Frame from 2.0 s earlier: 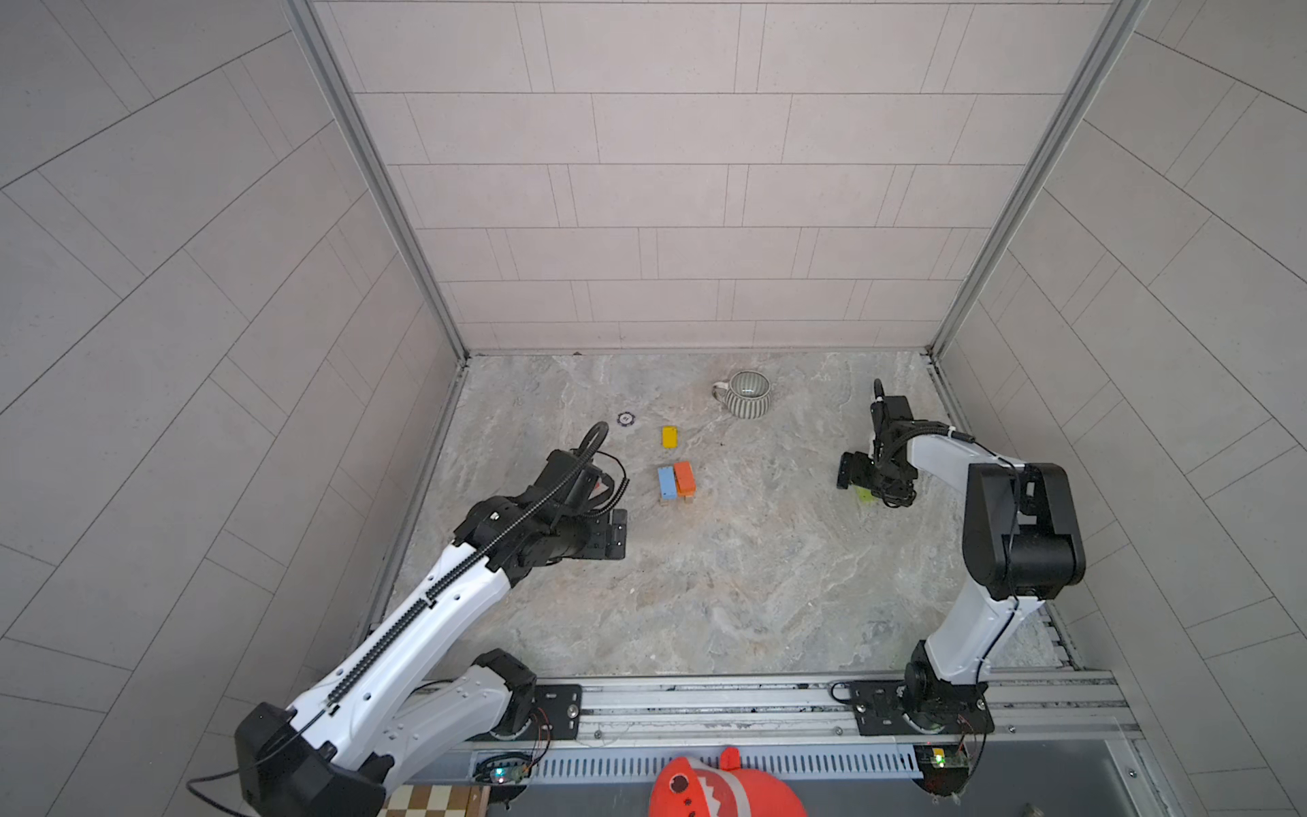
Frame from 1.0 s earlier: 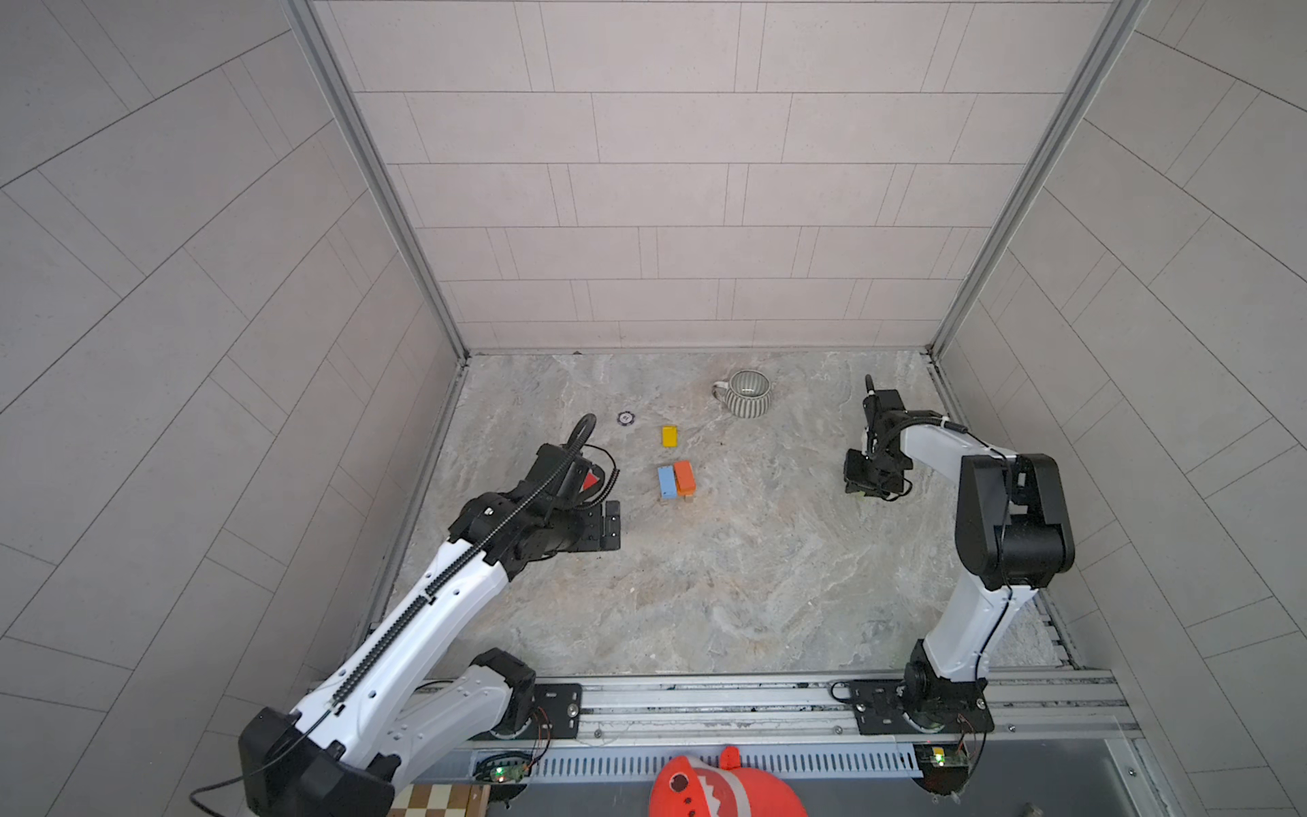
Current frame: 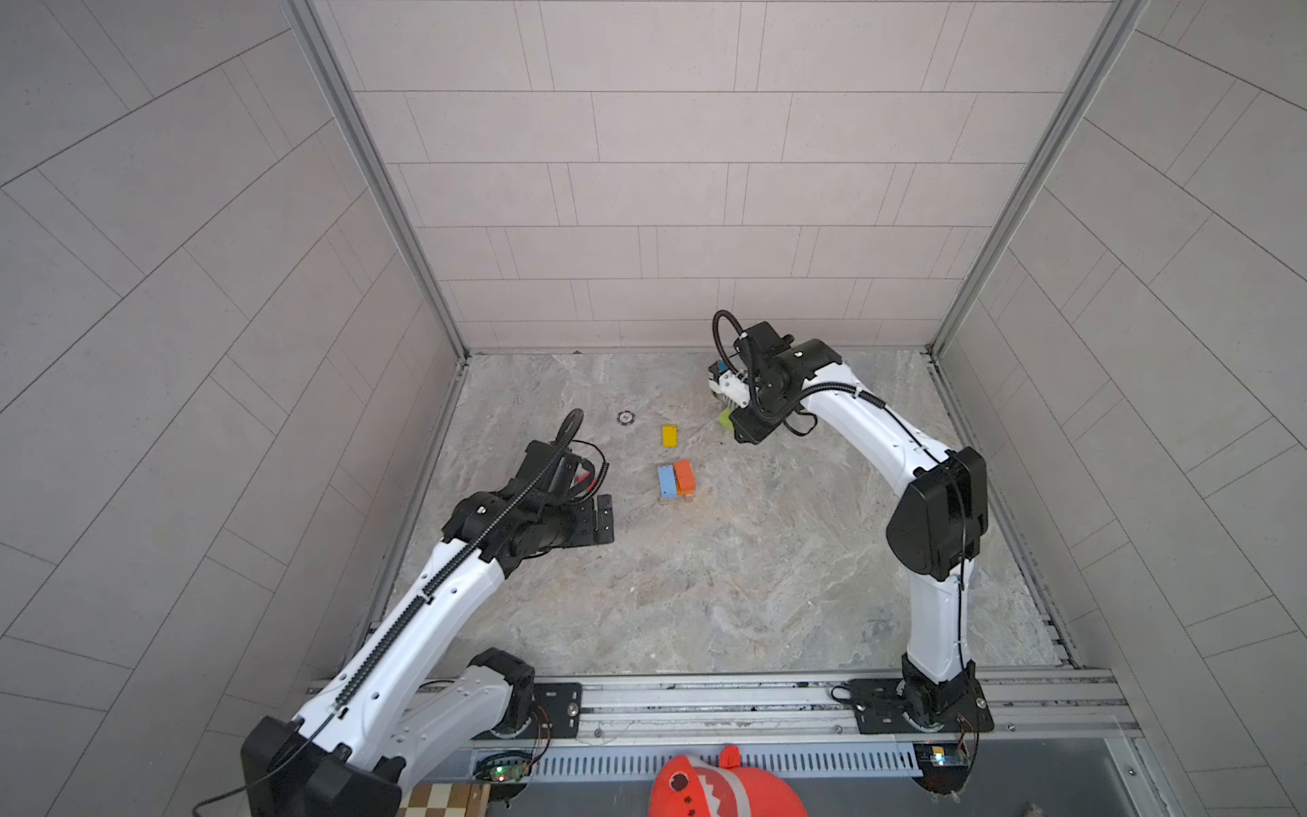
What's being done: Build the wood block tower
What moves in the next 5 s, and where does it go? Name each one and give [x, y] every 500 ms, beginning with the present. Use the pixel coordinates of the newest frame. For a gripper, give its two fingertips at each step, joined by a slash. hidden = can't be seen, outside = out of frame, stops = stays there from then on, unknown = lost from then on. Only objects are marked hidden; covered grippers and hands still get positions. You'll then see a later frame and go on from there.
lime green block: [731, 421] [709, 439] [687, 464] [675, 471] [672, 464] [675, 469] stops
right gripper: [733, 433]/[745, 415] [717, 451]/[722, 429] [699, 475]/[698, 454] [688, 480]/[685, 459] [684, 472]/[682, 453] [685, 478]/[682, 458] [686, 484]/[682, 463] [686, 484]/[682, 462] [688, 478]/[686, 452] [692, 468]/[691, 436] [748, 486]/[772, 492]

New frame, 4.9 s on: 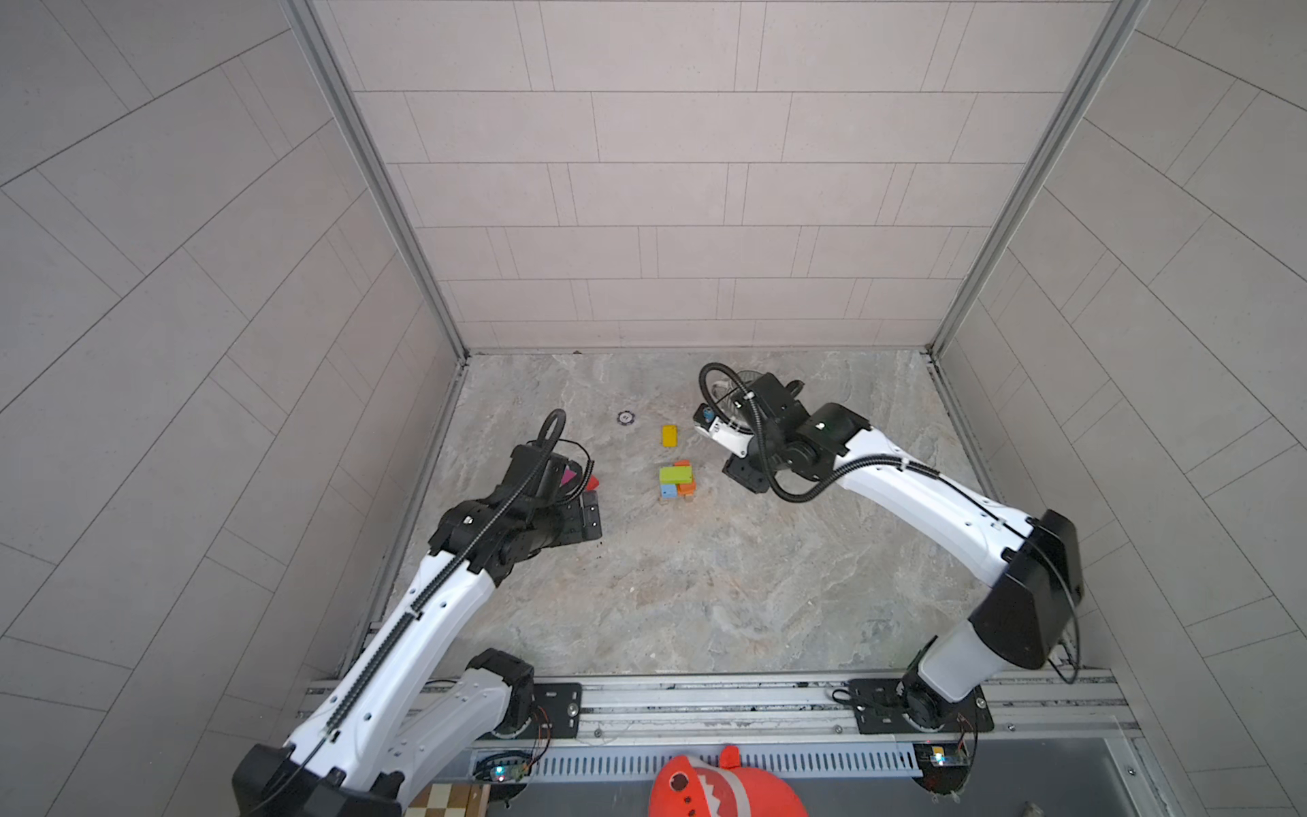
left gripper: [594, 492]/[598, 537] [607, 460]/[613, 498] [519, 494]/[592, 470] [522, 493]/[590, 467] [529, 489]/[589, 463] [535, 487]/[587, 463] [548, 488]/[578, 473] [554, 483]/[579, 475] [588, 478]/[613, 474] [637, 473]/[662, 472] [662, 471]/[686, 470]
right gripper: [727, 474]/[758, 490] [833, 535]/[831, 498] [829, 541]/[829, 511] [821, 539]/[817, 511] stops

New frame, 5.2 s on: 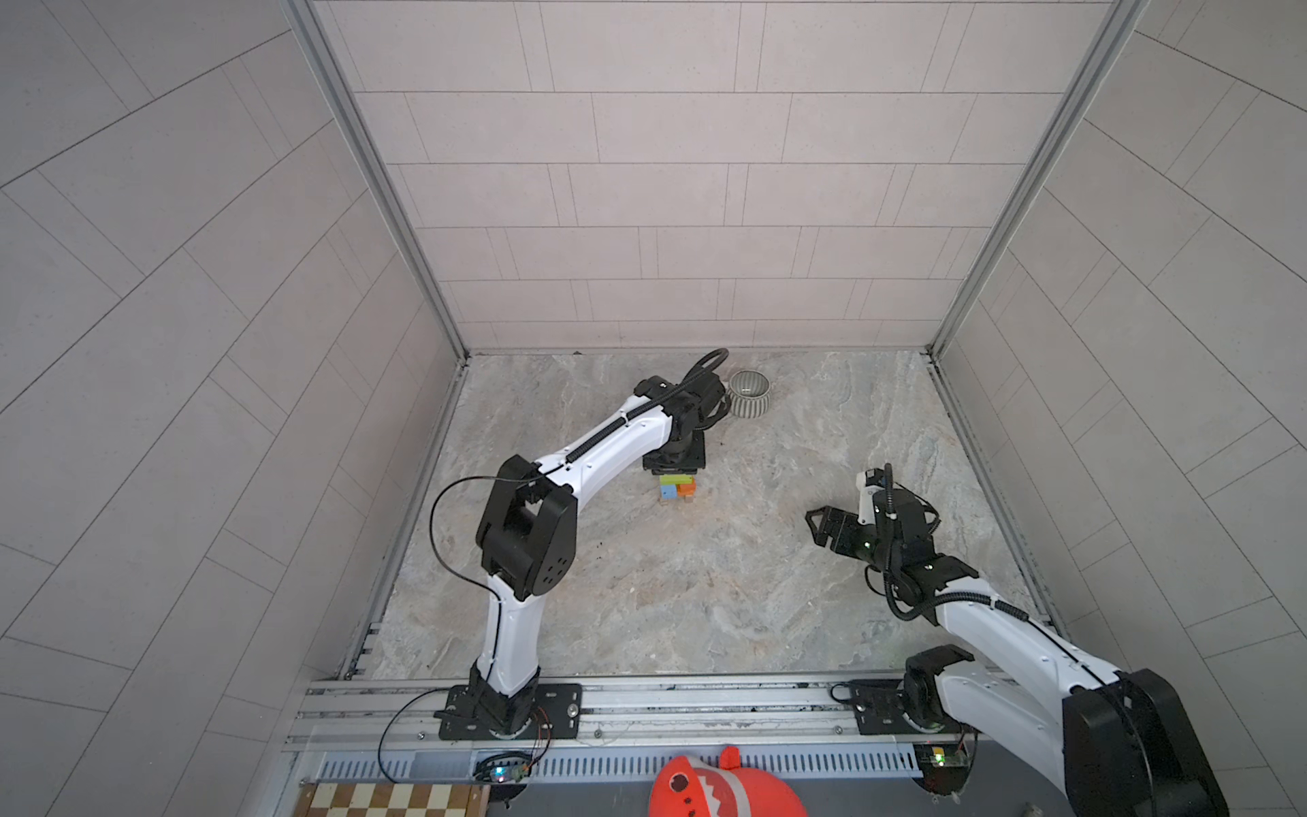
left gripper: [662, 472]/[686, 470] [664, 474]/[686, 472] [664, 474]/[686, 472] [659, 475]/[692, 474] [624, 468]/[688, 463] [558, 461]/[630, 440] [548, 475]/[615, 452] [557, 487]/[614, 460] [566, 490]/[611, 466] [573, 486]/[606, 471] [590, 471]/[614, 462]

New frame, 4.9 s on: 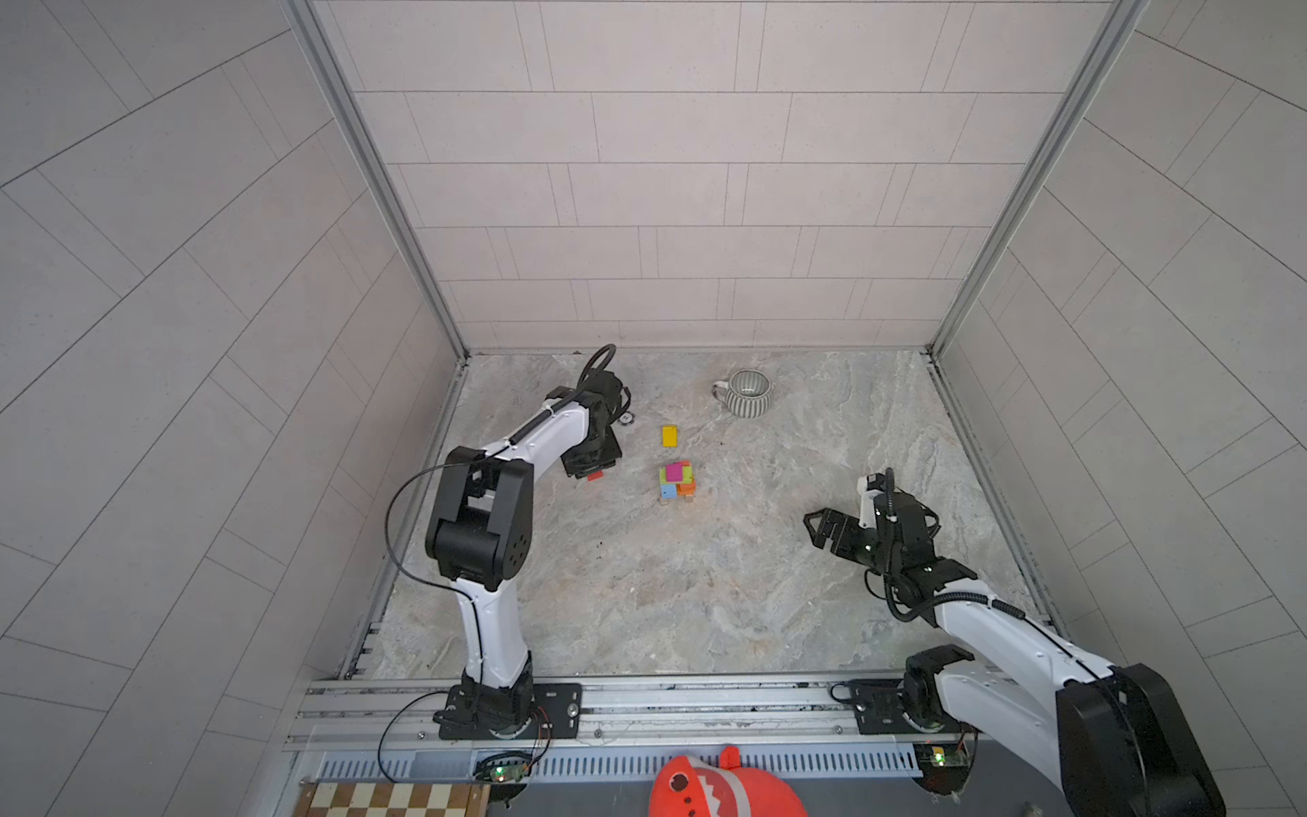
red cube: [594, 472] [633, 449] [672, 460] stops
left gripper: [582, 476]/[607, 466] [621, 451]/[645, 447] [660, 462]/[684, 458] [660, 463]/[685, 460] [661, 465]/[686, 463] [659, 466]/[689, 464] [644, 463]/[699, 459] [622, 431]/[688, 427] [627, 429]/[684, 427] [643, 433]/[683, 433] [654, 431]/[677, 431]

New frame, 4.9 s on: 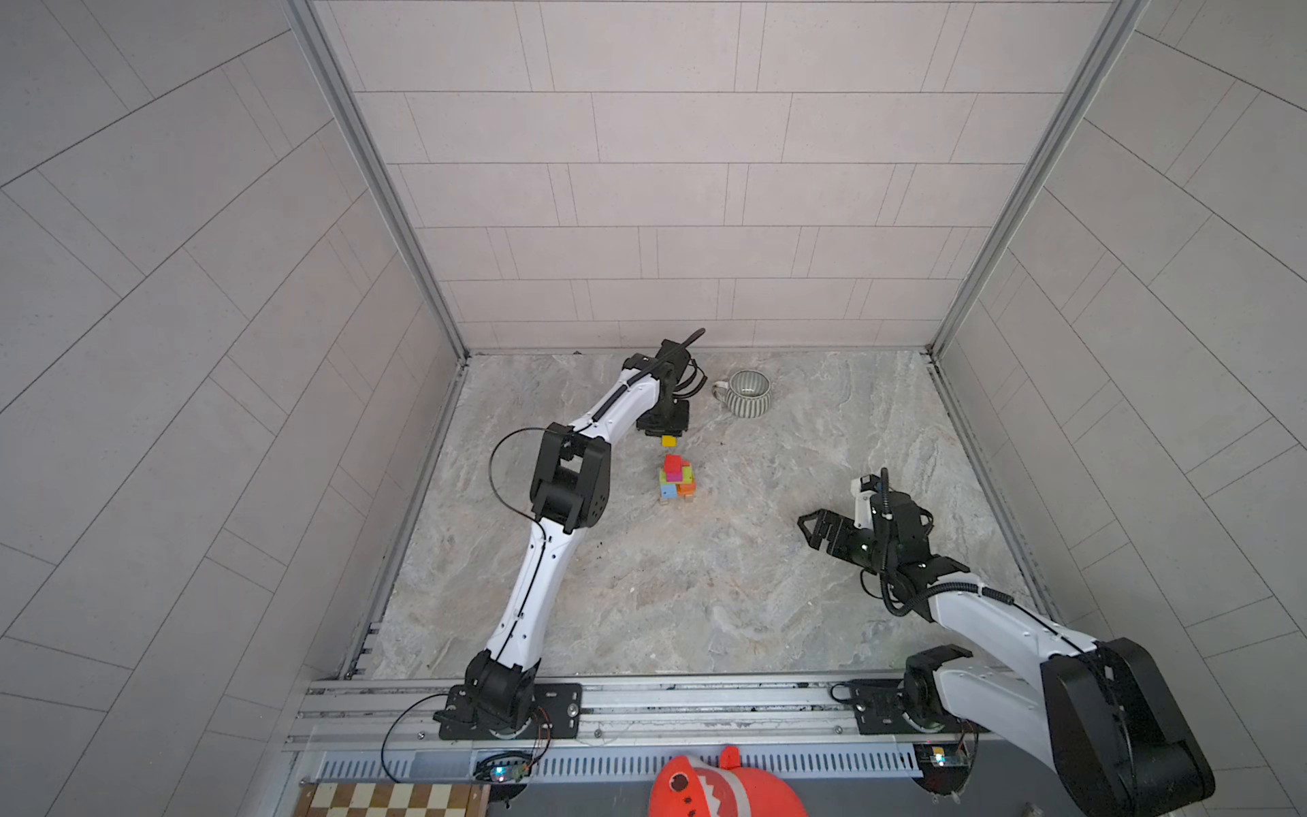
yellow block: [668, 437] [651, 415] [644, 424] [665, 455] [668, 460] stops
left gripper: [658, 435]/[680, 435] [639, 413]/[664, 413] [632, 422]/[657, 422] [652, 453]/[677, 453] [656, 458]/[680, 458] [660, 464]/[684, 464] [660, 464]/[684, 464] [660, 464]/[684, 464] [650, 462]/[688, 465] [632, 455]/[692, 460] [640, 465]/[673, 490]

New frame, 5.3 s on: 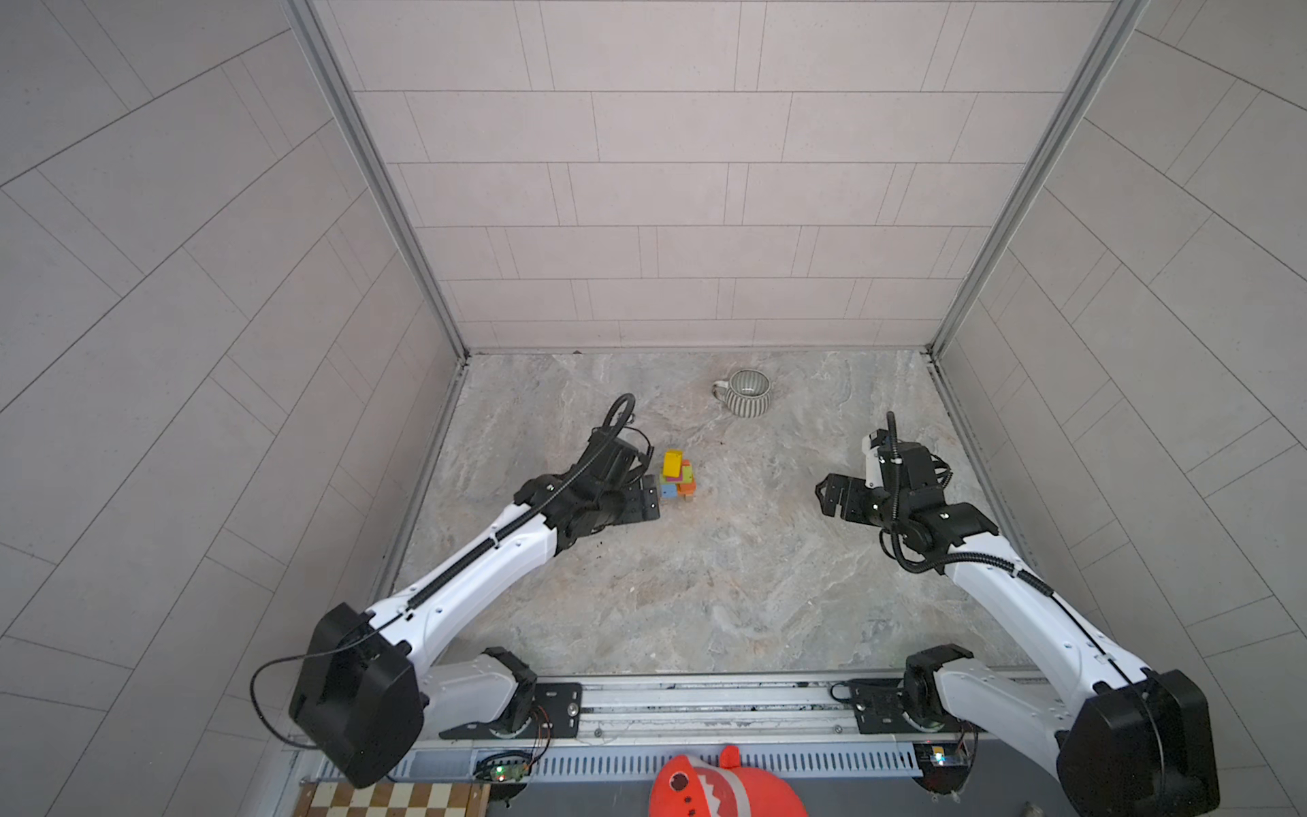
left gripper: [651, 476]/[658, 517] [605, 470]/[619, 509] [531, 466]/[577, 494] [467, 493]/[560, 477] [487, 481]/[574, 456] [492, 469]/[575, 454] [496, 466]/[578, 455] [496, 466]/[578, 455] [496, 476]/[578, 466] [496, 492]/[577, 482] [494, 480]/[574, 472]
right gripper: [825, 513]/[819, 486] [835, 480]/[832, 448] [850, 490]/[857, 454] [859, 496]/[897, 484] [860, 477]/[950, 515] [853, 467]/[939, 504] [846, 458]/[934, 483] [845, 458]/[933, 482] [846, 464]/[934, 490] stops

